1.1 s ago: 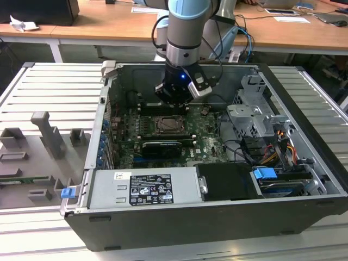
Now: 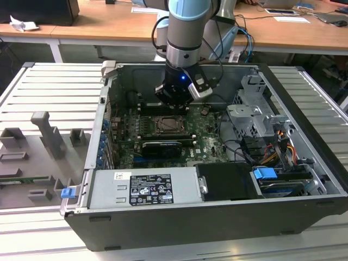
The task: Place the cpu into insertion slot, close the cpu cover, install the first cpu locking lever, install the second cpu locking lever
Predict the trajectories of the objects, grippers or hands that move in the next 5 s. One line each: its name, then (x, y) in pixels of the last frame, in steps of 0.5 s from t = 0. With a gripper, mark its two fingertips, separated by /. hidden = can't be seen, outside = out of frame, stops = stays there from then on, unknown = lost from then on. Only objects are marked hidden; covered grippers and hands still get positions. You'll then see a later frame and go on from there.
gripper: (176, 116)/(176, 116) (176, 116)/(176, 116) (176, 114)/(176, 114) (177, 107)/(177, 107) (178, 108)/(177, 108) (178, 111)/(178, 111) (178, 115)/(178, 115) (179, 119)/(178, 119) (179, 122)/(179, 122) (178, 125)/(178, 125) (174, 129)/(173, 129)

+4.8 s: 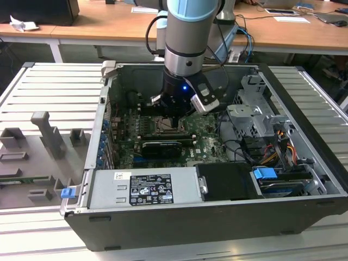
metal cpu locking lever: (168, 126) (168, 127) (167, 129) (167, 130) stops
gripper: (176, 128)/(176, 128) (168, 130)/(168, 130) (164, 133)/(164, 134) (161, 134)/(161, 134) (159, 135)/(159, 135) (158, 135)/(158, 135) stops

